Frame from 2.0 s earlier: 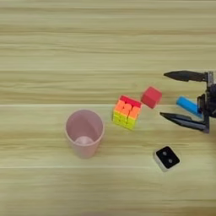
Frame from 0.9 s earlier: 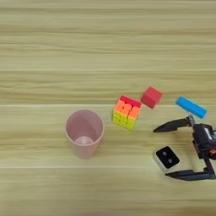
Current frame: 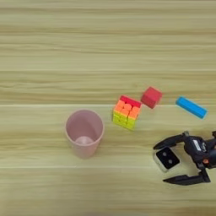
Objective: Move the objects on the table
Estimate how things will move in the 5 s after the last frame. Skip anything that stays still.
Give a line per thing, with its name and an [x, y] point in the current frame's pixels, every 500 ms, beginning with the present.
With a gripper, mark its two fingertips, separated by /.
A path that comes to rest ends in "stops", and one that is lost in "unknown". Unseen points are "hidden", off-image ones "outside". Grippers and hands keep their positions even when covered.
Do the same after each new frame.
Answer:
small black and white box: [166, 159] [167, 160] [169, 115] [165, 125] stops
blue rectangular block: [191, 107] [191, 107] [191, 107] [191, 107] [191, 107] [191, 107] [191, 107] [191, 107] [190, 107] [188, 107] [186, 107]
black robot gripper: [153, 148]/[163, 181] [153, 150]/[160, 174] [159, 104]/[158, 125] [157, 115]/[156, 134] [157, 112]/[155, 135] [165, 92]/[160, 123] [187, 88]/[177, 114] [198, 95]/[184, 117] [197, 100]/[185, 116] [195, 103]/[184, 115] [192, 105]/[184, 113]

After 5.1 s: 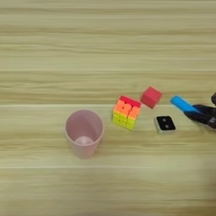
blue rectangular block: [185, 107] [176, 88] [166, 89] [147, 119] [142, 133] [139, 143] stops
black robot gripper: [191, 106]/[184, 112] [180, 87]/[174, 95] [170, 86]/[166, 98] [148, 113]/[149, 127] [143, 125]/[145, 140] [139, 132]/[142, 151] [141, 119]/[144, 148] [148, 86]/[148, 123] [138, 88]/[138, 127] [123, 100]/[124, 140] [108, 112]/[111, 152]

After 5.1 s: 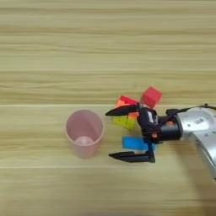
pink plastic cup: [85, 133] [85, 133] [85, 133] [85, 131] [84, 122] [105, 95] [131, 64] [165, 54] [191, 64] [196, 81] [195, 86]
black robot gripper: [105, 115]/[108, 155] [96, 113]/[97, 153] [88, 114]/[87, 156] [83, 111]/[80, 152] [83, 103]/[77, 141] [108, 79]/[96, 111] [139, 50]/[119, 76] [173, 41]/[150, 64] [199, 51]/[176, 71] [203, 67]/[181, 88] [203, 71]/[181, 94]

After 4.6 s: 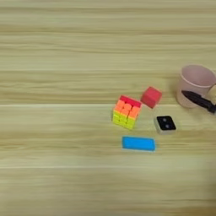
Rubik's cube: [127, 112] [127, 112] [127, 112] [127, 112] [127, 112] [127, 112] [127, 112] [127, 112] [126, 112] [124, 109] [123, 106]
black robot gripper: [203, 71]/[182, 91] [202, 70]/[180, 94] [201, 68]/[179, 94] [200, 61]/[179, 86] [198, 53]/[178, 78] [185, 54]/[168, 81] [158, 72]/[146, 102] [139, 89]/[130, 118] [130, 96]/[120, 122] [127, 95]/[117, 119] [124, 94]/[114, 115]

